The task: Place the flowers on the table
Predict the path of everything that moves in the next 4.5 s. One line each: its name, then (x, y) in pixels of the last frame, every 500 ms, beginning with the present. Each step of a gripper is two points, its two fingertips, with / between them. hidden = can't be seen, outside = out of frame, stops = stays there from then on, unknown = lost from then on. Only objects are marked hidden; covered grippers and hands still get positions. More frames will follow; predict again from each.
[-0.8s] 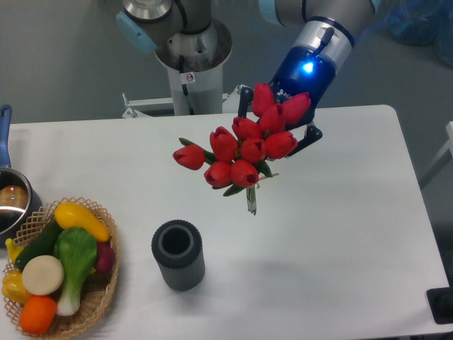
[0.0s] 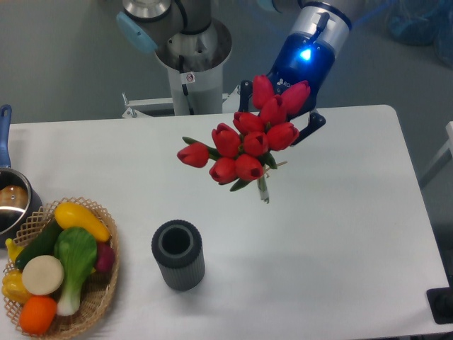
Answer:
red tulip bouquet: (250, 138) (263, 155) (277, 171) (282, 187) (283, 197) (282, 208) (281, 214) (282, 220) (290, 230) (293, 239)
gripper: (257, 171)/(253, 170) (284, 168)/(281, 167) (294, 178)/(290, 178) (302, 185)/(300, 184) (298, 196)/(296, 195) (295, 206)/(293, 205) (295, 211)/(292, 209) (296, 216)/(290, 213) (315, 226)/(287, 212) (342, 213)/(304, 200)

